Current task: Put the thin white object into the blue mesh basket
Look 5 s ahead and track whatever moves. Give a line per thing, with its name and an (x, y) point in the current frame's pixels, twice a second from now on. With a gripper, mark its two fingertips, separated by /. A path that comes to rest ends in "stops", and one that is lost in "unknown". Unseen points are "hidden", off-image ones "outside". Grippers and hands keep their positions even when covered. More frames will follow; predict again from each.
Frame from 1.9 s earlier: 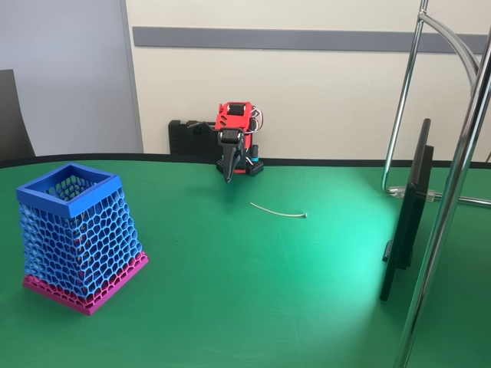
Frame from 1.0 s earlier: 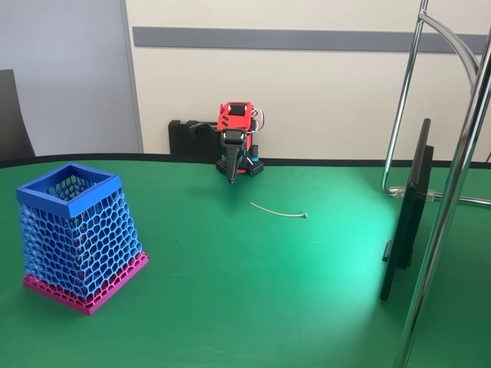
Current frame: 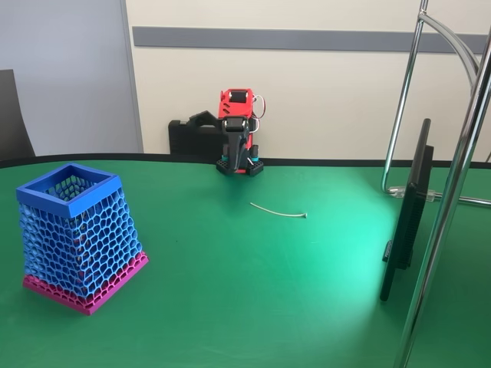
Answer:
gripper: (235, 173)/(235, 173) (256, 174)/(256, 174) (278, 187)/(277, 188) (287, 198)/(287, 202) (296, 205)/(295, 209) (298, 210)/(297, 215) (299, 213)/(299, 218) (299, 214)/(299, 219) (299, 214)/(299, 218) (299, 214)/(299, 216) (300, 213)/(300, 214)

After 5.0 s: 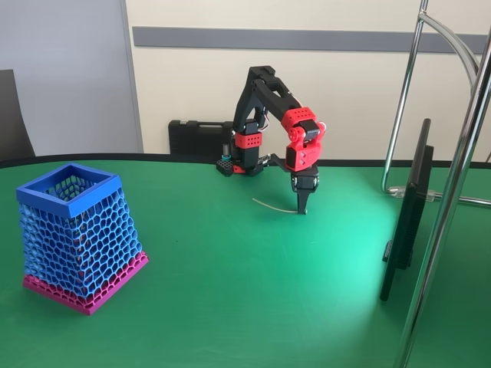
thin white zip tie: (278, 209) (279, 209) (278, 208) (277, 208) (275, 205) (267, 198) (234, 181) (175, 147) (111, 118) (96, 151) (85, 154)
gripper: (300, 213)/(300, 214) (300, 213)/(300, 214) (299, 211)/(299, 212) (298, 209)/(298, 210) (298, 206)/(298, 206) (296, 193)/(297, 193) (270, 178)/(271, 178) (210, 149)/(210, 148) (128, 105)/(127, 103) (103, 140)/(102, 139) (108, 169)/(83, 149)

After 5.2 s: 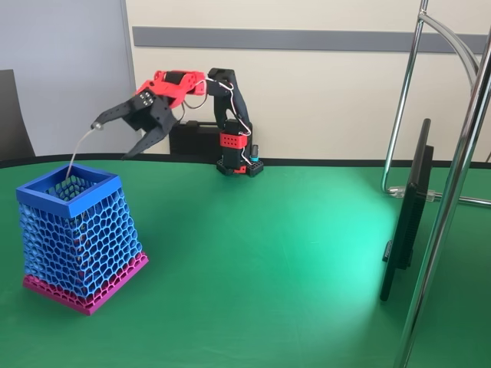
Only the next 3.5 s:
gripper: (123, 158)/(86, 130) (117, 150)/(83, 125) (112, 141)/(77, 119) (113, 135)/(80, 114) (153, 123)/(137, 113) (210, 145)/(202, 139) (230, 163)/(230, 162) (239, 179)/(239, 179)

